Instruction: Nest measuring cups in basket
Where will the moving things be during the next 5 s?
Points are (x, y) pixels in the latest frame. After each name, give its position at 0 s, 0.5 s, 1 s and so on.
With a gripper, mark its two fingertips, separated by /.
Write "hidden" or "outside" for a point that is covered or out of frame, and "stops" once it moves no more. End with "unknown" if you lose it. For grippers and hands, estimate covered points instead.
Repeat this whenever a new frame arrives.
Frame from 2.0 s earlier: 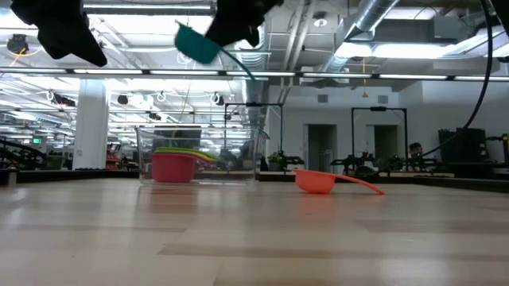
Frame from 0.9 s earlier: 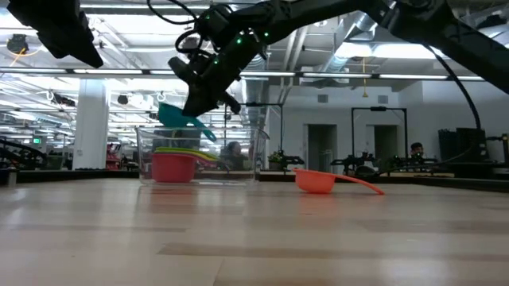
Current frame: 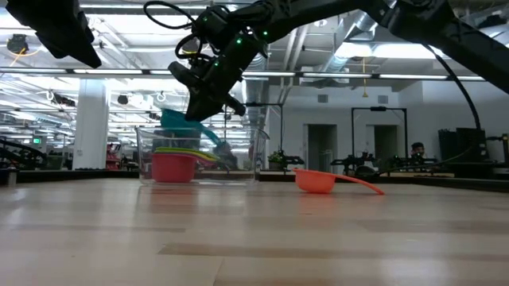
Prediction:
teal measuring cup: (182, 125) (179, 126) (181, 155) stops
orange measuring cup: (324, 182) (324, 182) (324, 182) (324, 182) (324, 182) (324, 182) (324, 182) (325, 182) (313, 159) (249, 68) (207, 39)
robot's left gripper: (99, 66)/(99, 66) (93, 66)/(93, 66) (88, 67)/(88, 67) (86, 67)/(86, 67) (92, 67)/(92, 67) (91, 67)/(91, 67) (99, 67)/(99, 67) (102, 68)/(102, 68) stops
robot's right gripper: (184, 122)/(188, 124) (181, 120)/(186, 122) (181, 120)/(189, 125) (180, 107)/(189, 113) (261, 84)/(266, 87) (314, 73)/(316, 74) (332, 111)/(334, 112) (320, 175)/(321, 174) (310, 194)/(313, 193) (231, 42)/(231, 43) (186, 48)/(186, 49)

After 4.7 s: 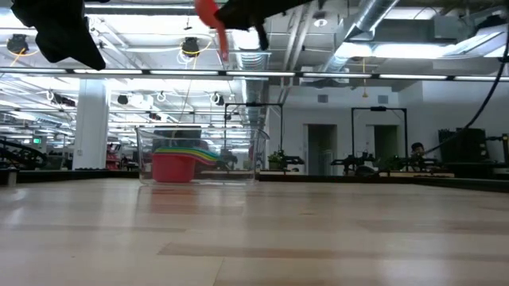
orange measuring cup: (212, 17) (204, 53) (196, 88) (188, 124) (184, 120) (184, 120) (182, 118) (182, 127) (182, 136) (182, 145) (182, 153)
robot's left gripper: (103, 68)/(103, 68) (102, 69)/(102, 69) (102, 69)/(102, 69) (102, 69)/(102, 69) (102, 69)/(102, 69) (102, 68)/(102, 68) (100, 69)/(100, 69) (95, 69)/(95, 69) (93, 69)/(93, 69) (91, 70)/(91, 70) (97, 71)/(97, 71)
robot's right gripper: (210, 17)/(210, 18) (181, 79)/(182, 80) (178, 121)/(178, 121) (186, 127)/(187, 127) (182, 122)/(184, 123) (181, 121)/(183, 123) (179, 120)/(182, 122) (179, 120)/(186, 125) (179, 121)/(190, 128) (201, 104)/(212, 113) (297, 44)/(300, 56)

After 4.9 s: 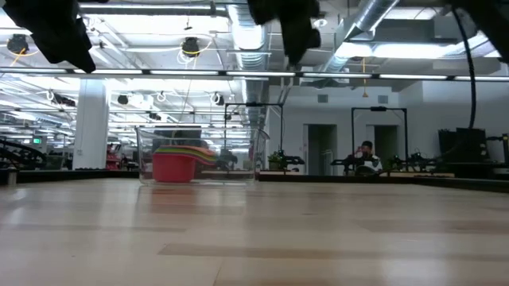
robot's left gripper: (93, 70)/(93, 70) (104, 74)/(104, 74) (130, 53)/(130, 53) (150, 25)/(150, 25) (149, 25)/(149, 25) (149, 27)/(149, 27) (149, 27)/(149, 27) (150, 27)/(150, 27) (150, 27)/(150, 27) (150, 27)/(150, 27) (162, 27)/(162, 27)
robot's right gripper: (287, 60)/(292, 70) (405, 17)/(409, 26) outside outside outside outside outside outside outside (359, 73)/(359, 74) (352, 9)/(353, 10)

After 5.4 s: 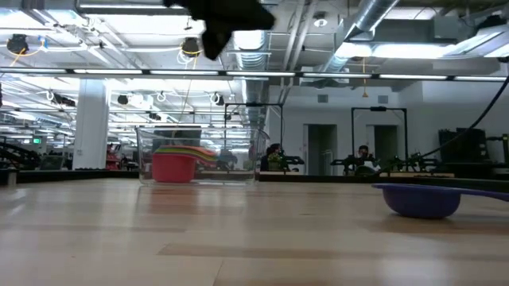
purple measuring cup: (437, 199) (372, 195) (307, 190) (250, 186) (222, 184) (216, 184) stops
robot's left gripper: (264, 22)/(264, 22) (285, 9)/(285, 9) (231, 40)/(231, 40) (199, 34)/(199, 34) (168, 76)/(168, 76) (191, 98)/(191, 98) (196, 148)/(186, 153) (199, 157)/(188, 168) (197, 175)/(187, 186) (201, 178)/(190, 189) (204, 176)/(204, 177)
robot's right gripper: outside outside (495, 225)/(495, 225) (302, 157)/(302, 157) (345, 57)/(345, 60) outside outside outside outside outside outside

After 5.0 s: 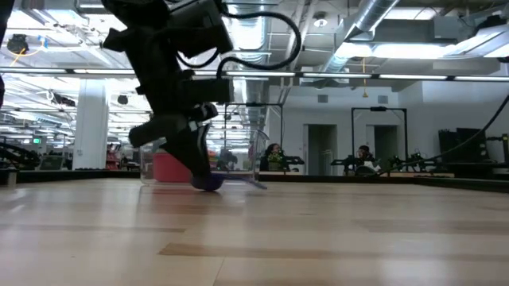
purple measuring cup: (216, 182) (280, 77) (237, 22) (183, 76) (178, 116) (179, 136) (183, 142) (184, 148) stops
robot's left gripper: (204, 176)/(204, 177) (267, 83)/(267, 83) (231, 9)/(231, 9) (179, 66)/(179, 66) (174, 113)/(174, 113) (173, 127)/(173, 127) (174, 132)/(173, 132) (176, 129)/(173, 130) (82, 94)/(80, 92) outside outside

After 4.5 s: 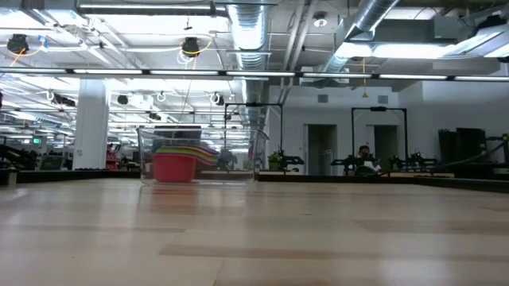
robot's left gripper: outside outside outside (104, 6)/outside (114, 24)/(101, 11) (110, 51)/(95, 40) (116, 59)/(103, 51) (124, 65)/(113, 57) stops
robot's right gripper: outside outside outside outside/(486, 2) (455, 38)/(451, 40) (435, 49)/(431, 51) stops

